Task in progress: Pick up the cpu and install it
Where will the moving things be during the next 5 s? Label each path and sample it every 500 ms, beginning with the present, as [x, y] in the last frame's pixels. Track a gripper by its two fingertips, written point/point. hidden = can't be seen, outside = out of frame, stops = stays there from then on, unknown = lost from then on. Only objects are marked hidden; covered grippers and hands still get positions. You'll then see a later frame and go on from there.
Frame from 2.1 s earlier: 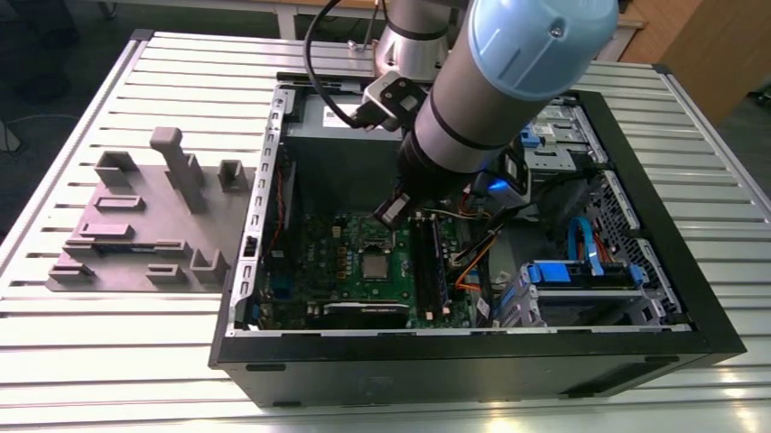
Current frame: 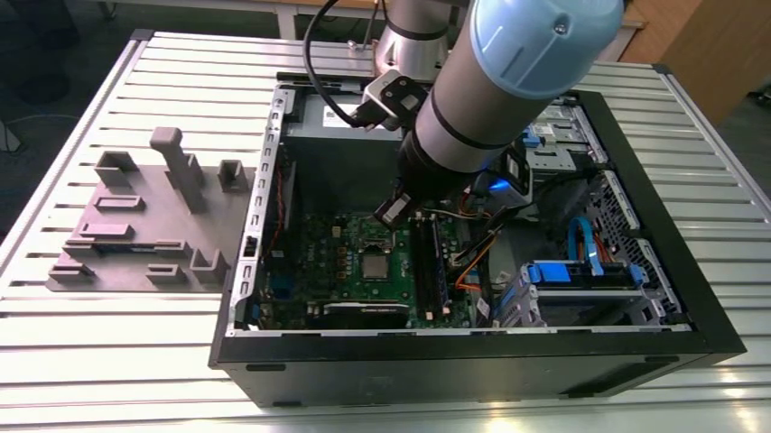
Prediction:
metal CPU socket load plate: [375, 231] [375, 231] [375, 232] [375, 233] [375, 233] [375, 234] [375, 235] [375, 235] [375, 244] [375, 263] [375, 267]

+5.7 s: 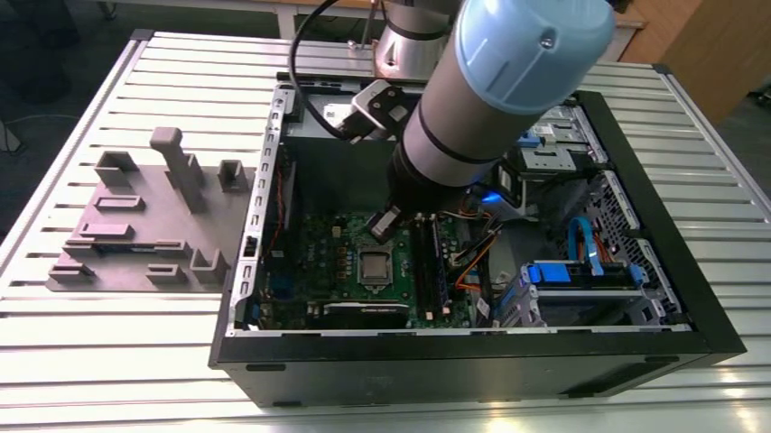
gripper: [394, 227]/[393, 227] [385, 227]/[385, 227] [384, 227]/[384, 227] [384, 227]/[384, 227] [384, 227]/[384, 227] [389, 227]/[389, 227] [400, 227]/[400, 227] [405, 226]/[405, 226] [406, 226]/[406, 226] [408, 226]/[408, 226] [412, 226]/[412, 226]

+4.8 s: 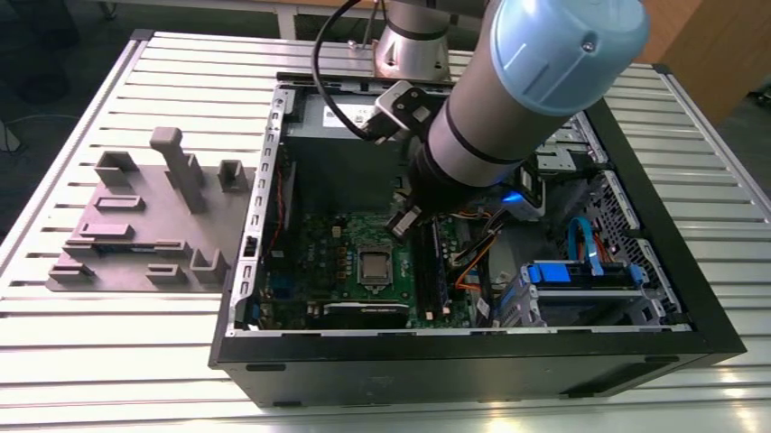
gripper: [410, 226]/[410, 226] [415, 226]/[415, 226] [416, 220]/[416, 220] [416, 212]/[416, 212] [414, 210]/[414, 210] stops

